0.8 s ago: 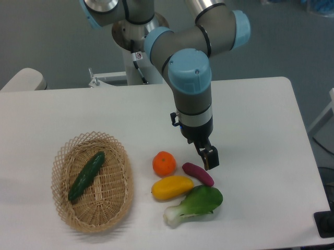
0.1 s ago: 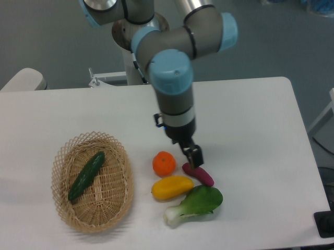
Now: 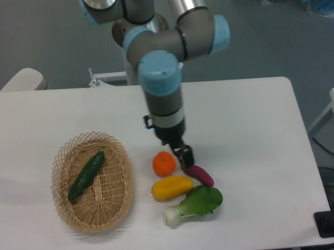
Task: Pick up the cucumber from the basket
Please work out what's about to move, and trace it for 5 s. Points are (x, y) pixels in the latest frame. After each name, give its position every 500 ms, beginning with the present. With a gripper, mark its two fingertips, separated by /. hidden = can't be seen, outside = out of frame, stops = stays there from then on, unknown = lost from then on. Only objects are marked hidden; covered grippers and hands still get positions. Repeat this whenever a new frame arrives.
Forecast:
dark green cucumber: (87, 176) (87, 176) (87, 176) (87, 176) (87, 176) (87, 176) (86, 177) (96, 185) (122, 188) (164, 180) (182, 173)
gripper: (184, 167)/(166, 145) (135, 166)/(112, 150) (110, 161)/(86, 149) (107, 168)/(84, 157) (106, 167)/(83, 155) (104, 168)/(82, 156) (100, 167)/(89, 161) (100, 167)/(91, 163) (138, 179)/(128, 173) (194, 167)/(185, 159) (223, 159)/(216, 150)

